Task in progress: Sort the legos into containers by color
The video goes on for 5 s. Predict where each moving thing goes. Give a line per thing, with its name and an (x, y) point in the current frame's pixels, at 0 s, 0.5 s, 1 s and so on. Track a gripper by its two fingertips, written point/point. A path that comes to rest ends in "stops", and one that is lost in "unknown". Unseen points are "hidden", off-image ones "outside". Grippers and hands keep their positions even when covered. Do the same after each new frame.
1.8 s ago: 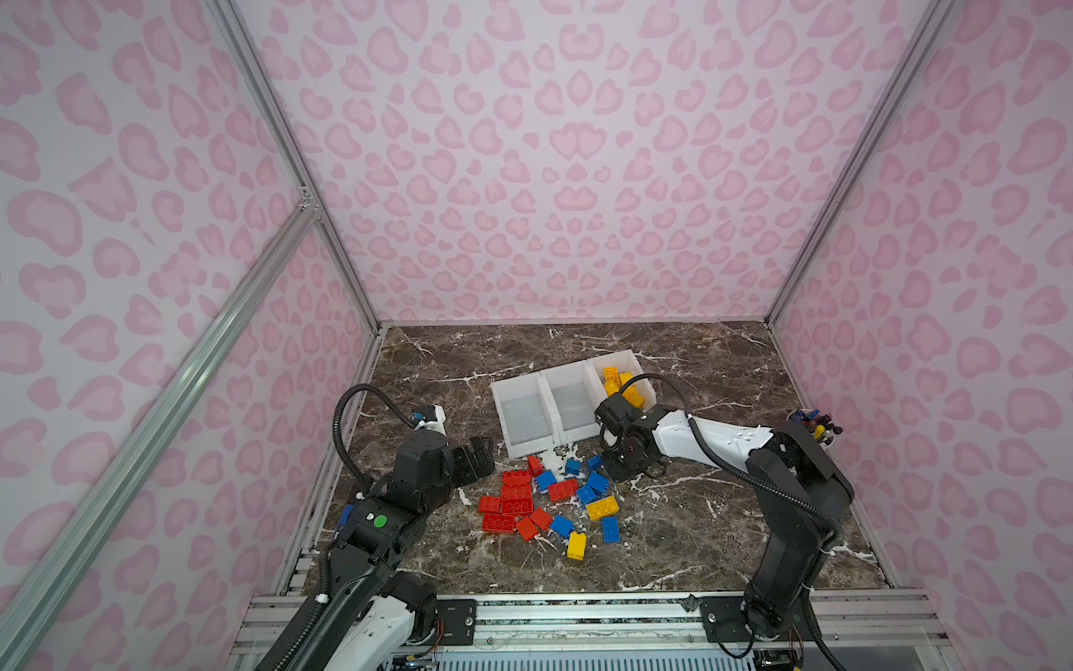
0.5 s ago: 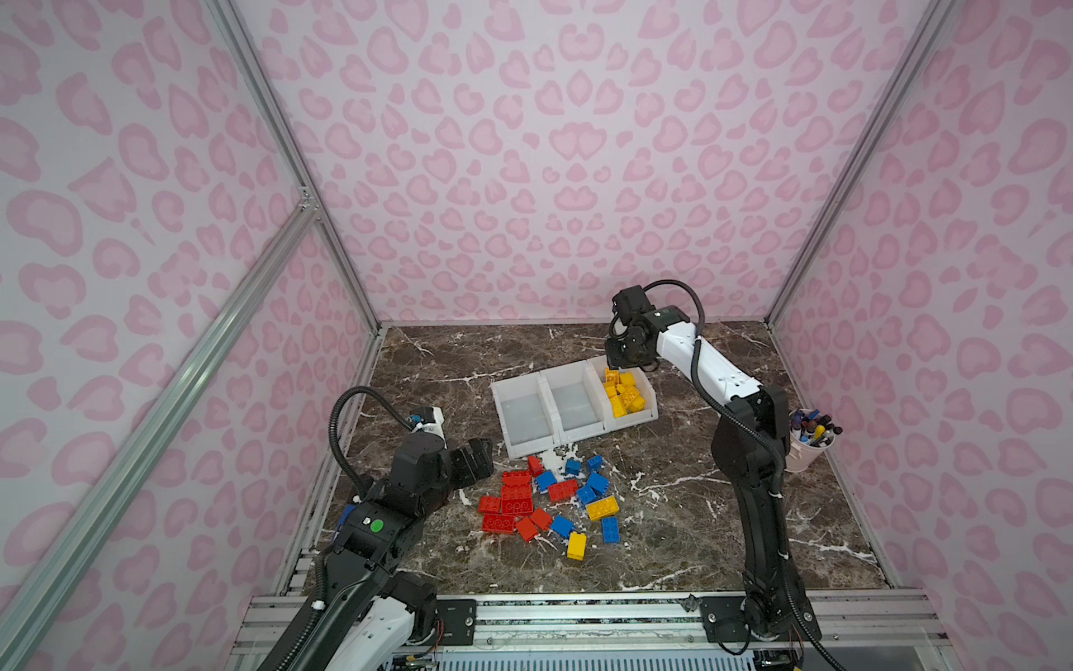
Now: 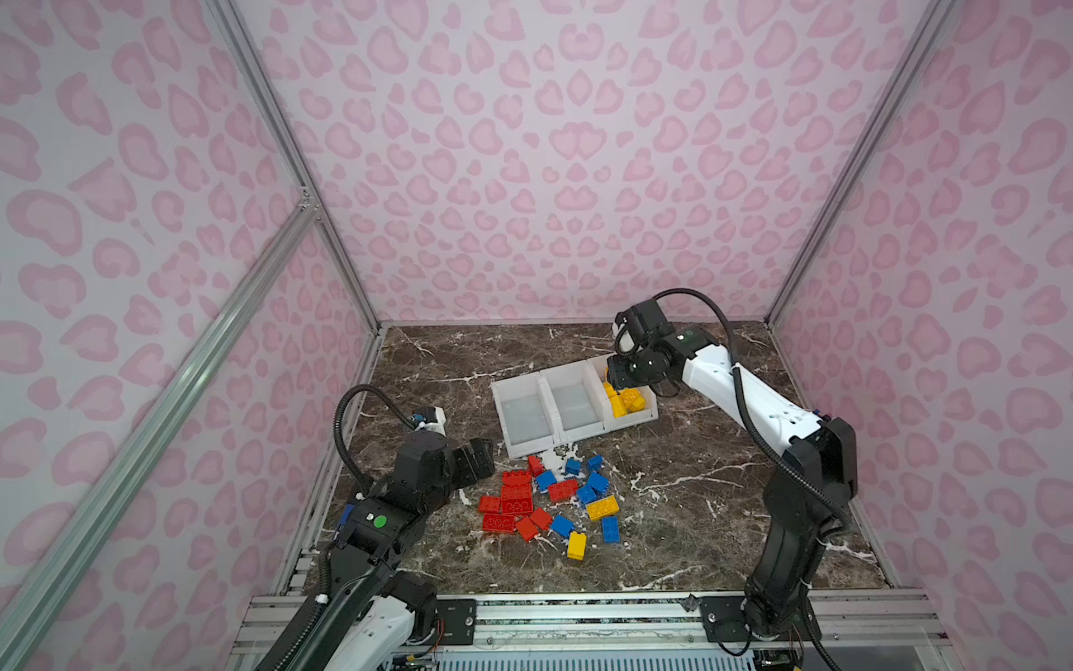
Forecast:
yellow lego brick: (577, 545) (577, 545) (577, 545) hidden hidden hidden hidden hidden hidden (624, 367) (624, 367)
robot's right gripper: (609, 378)/(630, 375) (602, 457)/(624, 449) (571, 512)/(595, 501) (559, 533)/(587, 527) (568, 546)/(588, 543) (575, 508)/(588, 506) (618, 376)/(630, 377) (612, 360)/(629, 360) (613, 391)/(637, 388) (605, 477)/(627, 469) (590, 495)/(610, 487)

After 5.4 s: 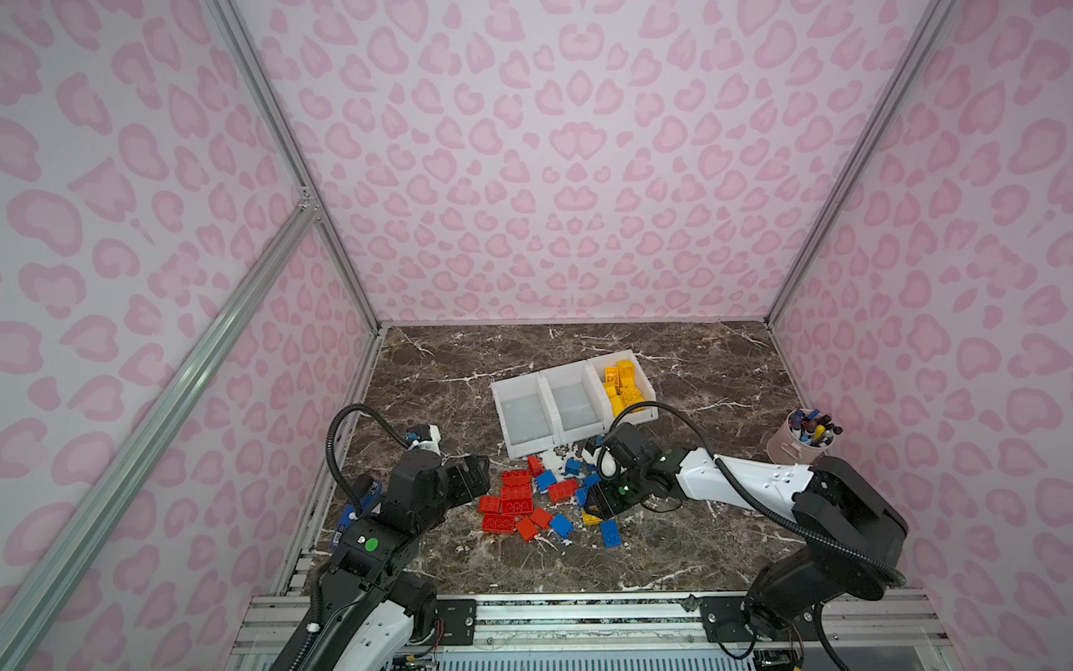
long yellow lego brick: (599, 513) hidden (588, 518) hidden (605, 434) hidden (622, 379) (622, 379) (622, 379) (622, 379) hidden
blue lego brick: (610, 533) (610, 544) (610, 545) (610, 545) (610, 545) (610, 545) (610, 545) (611, 546) (613, 550) (609, 541) (591, 462)
robot's right gripper: (586, 511)/(604, 501) (581, 526)/(600, 511) (585, 524)/(600, 508) (588, 519)/(596, 509) (603, 430)/(614, 424) (613, 368)/(628, 365) (620, 365)/(643, 361) (615, 469)/(638, 461) (596, 541)/(620, 532) (600, 543)/(613, 539) (591, 433)/(604, 431)

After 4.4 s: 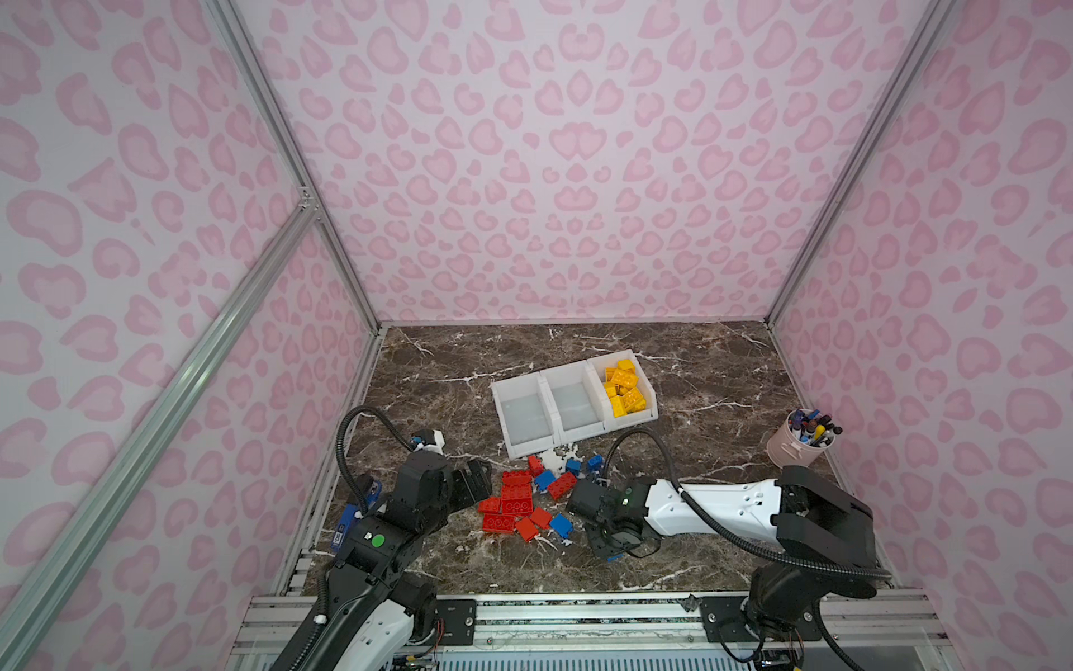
blue lego brick: (612, 552) (593, 472) (575, 393) (578, 402) (578, 404) (578, 404) (578, 404) (578, 404) hidden (578, 404) (579, 404)
robot's left gripper: (451, 480)/(490, 465) (451, 480)/(489, 465) (450, 480)/(489, 465) (463, 478)/(500, 467) (532, 471)/(570, 485) (576, 474)/(606, 502) (572, 480)/(595, 510) (583, 490)/(590, 500) (604, 434)/(614, 444) (580, 382)/(591, 390) (568, 377)/(586, 388)
robot's right gripper: (599, 544)/(615, 539) (592, 455)/(605, 453) (567, 387)/(578, 384) (566, 379)/(588, 374) (645, 387)/(670, 388) (675, 410)/(700, 416) (673, 413)/(697, 418) (675, 413)/(698, 419) (679, 411)/(702, 417) (685, 421)/(707, 426) (684, 431)/(706, 437)

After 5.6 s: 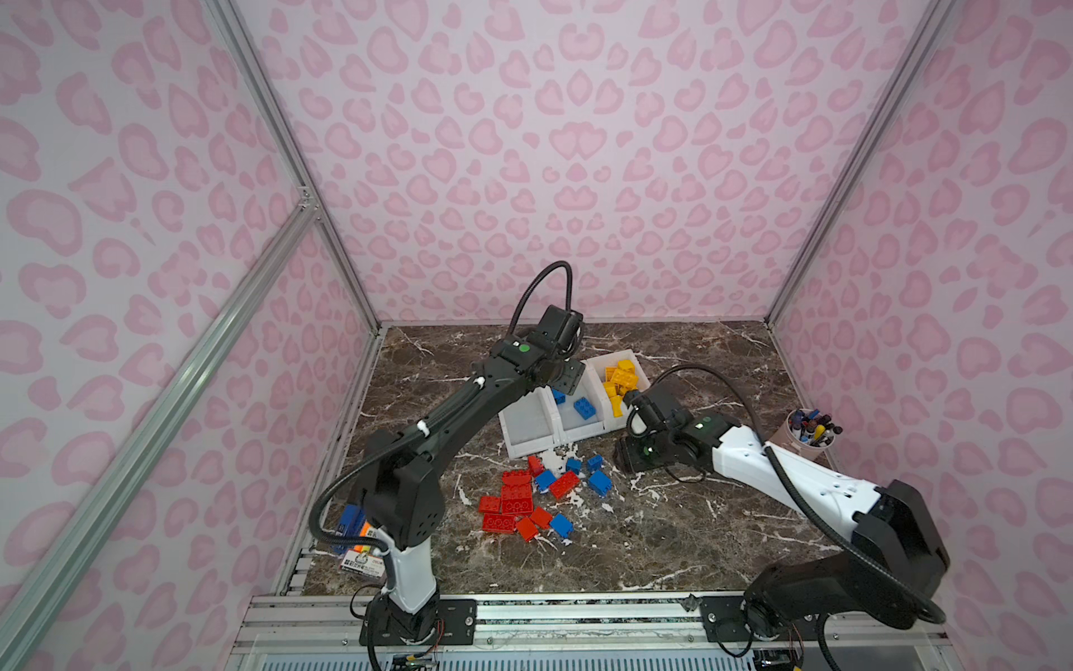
blue lego brick: (600, 483) (600, 485) (605, 488) (592, 421) (579, 403) (568, 413) hidden hidden hidden hidden (568, 412)
robot's left gripper: (546, 363)/(574, 376) (500, 417)/(533, 424) (493, 426)/(526, 430) (484, 429)/(518, 431) (479, 444)/(514, 445) (492, 452)/(526, 456) (566, 441)/(591, 456) (589, 444)/(606, 458) (594, 458)/(599, 462) (596, 416)/(600, 420) (572, 380)/(594, 391)
robot's right gripper: (615, 460)/(638, 454) (586, 477)/(606, 465) (592, 484)/(600, 478) (580, 412)/(590, 407) (563, 387)/(575, 382) (569, 372)/(589, 366) (646, 390)/(669, 390) (684, 409)/(707, 413) stops

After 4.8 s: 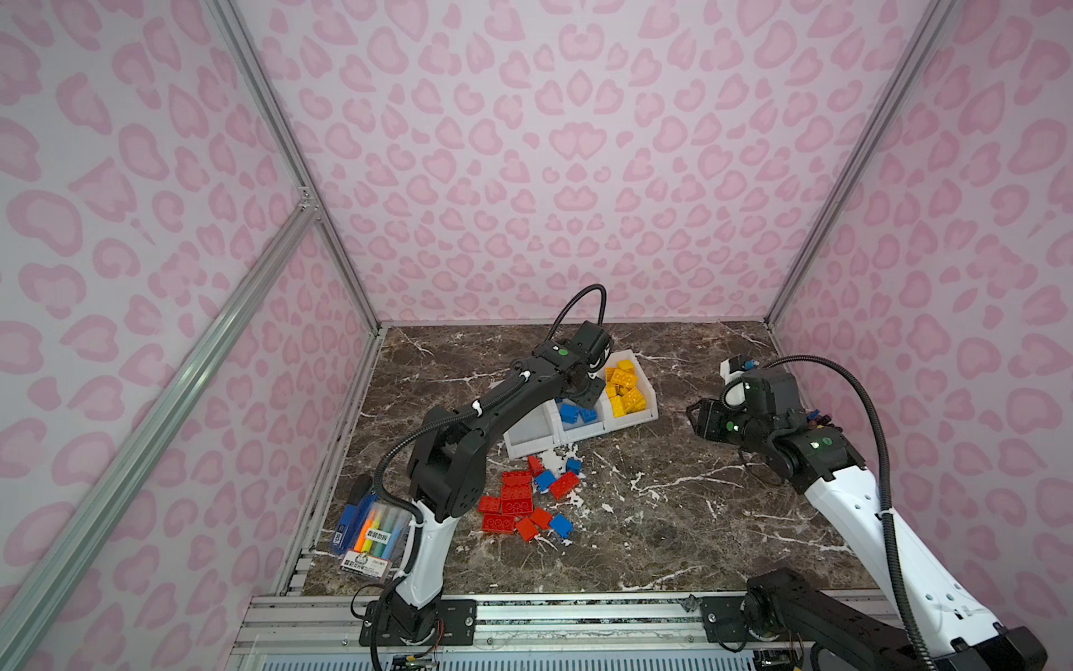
blue lego brick: (573, 465) (573, 465) (573, 465) hidden hidden hidden hidden (577, 388) (577, 388) (577, 388) hidden
robot's left gripper: (578, 388)/(593, 396) (538, 383)/(564, 392) (477, 428)/(510, 430) (469, 438)/(503, 438) (468, 440)/(501, 440) (466, 443)/(500, 443) (471, 449)/(504, 449) (482, 465)/(516, 466) (467, 465)/(502, 462) stops
robot's right gripper: (687, 410)/(709, 414) (641, 439)/(663, 436) (571, 456)/(588, 447) (569, 468)/(581, 460) (572, 444)/(579, 440) (568, 392)/(578, 387) (576, 394)/(593, 386) (574, 486)/(592, 473) (556, 530)/(573, 512) (558, 529)/(567, 519) (576, 418)/(587, 413)

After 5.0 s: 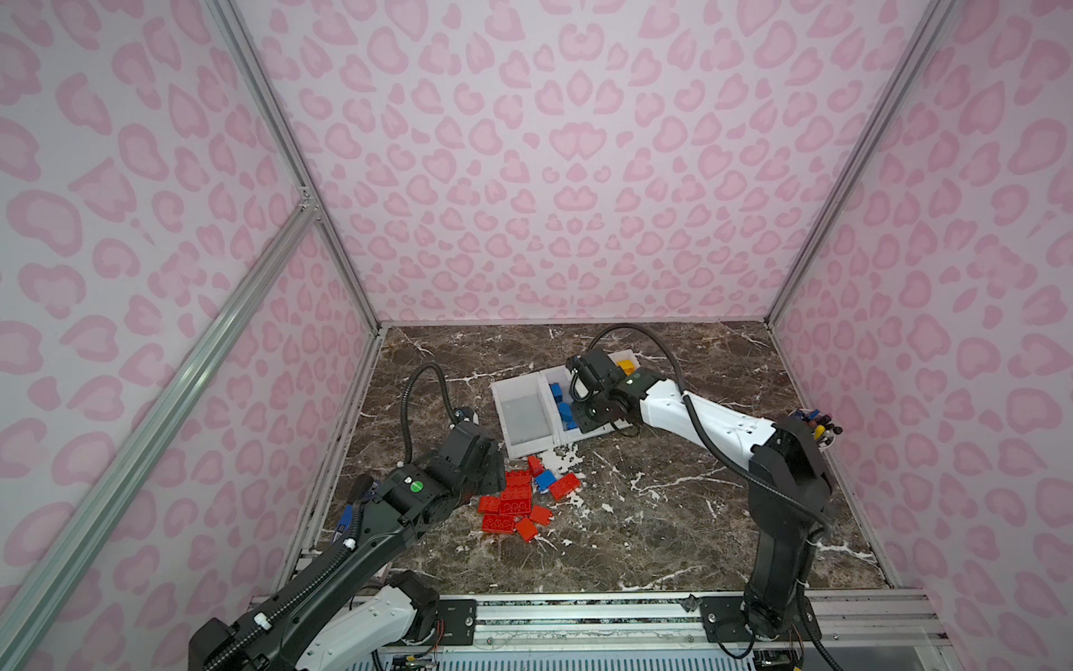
blue lego brick: (545, 480) (545, 480) (545, 480) (545, 480) (545, 480) (543, 481) hidden hidden hidden (582, 405) (575, 409)
robot's left gripper: (466, 466)/(501, 463) (471, 473)/(505, 470) (514, 474)/(544, 481) (554, 463)/(579, 470) (549, 460)/(572, 466) (542, 466)/(564, 473) (538, 478)/(560, 487) (544, 475)/(556, 480) (581, 412)/(594, 417) (579, 382)/(598, 388) (537, 383)/(562, 387)
robot's right gripper: (576, 418)/(587, 413) (567, 389)/(586, 382) (600, 391)/(622, 385) (634, 418)/(659, 414) (637, 426)/(661, 424) (635, 427)/(659, 425) (636, 429)/(660, 427) (638, 429)/(662, 427) (649, 425)/(673, 423) (657, 435)/(681, 434) (626, 456)/(651, 450)

